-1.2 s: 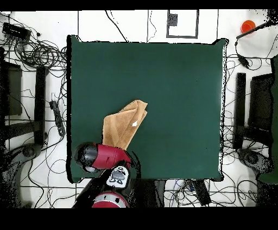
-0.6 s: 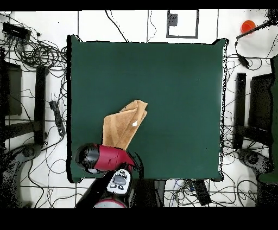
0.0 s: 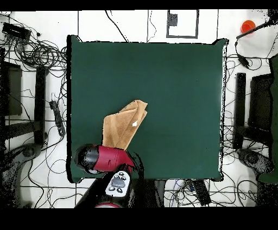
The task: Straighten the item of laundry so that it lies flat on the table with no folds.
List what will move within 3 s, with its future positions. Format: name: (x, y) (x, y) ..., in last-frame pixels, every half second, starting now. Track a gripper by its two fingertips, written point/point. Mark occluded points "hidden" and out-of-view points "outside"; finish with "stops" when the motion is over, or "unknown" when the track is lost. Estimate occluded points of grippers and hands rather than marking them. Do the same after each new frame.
gripper: (103, 158)/(111, 161) (102, 157)/(109, 160) (102, 154)/(110, 156) (103, 154)/(110, 156) (103, 154)/(111, 156) (105, 155)/(113, 157) (109, 153)/(117, 155)

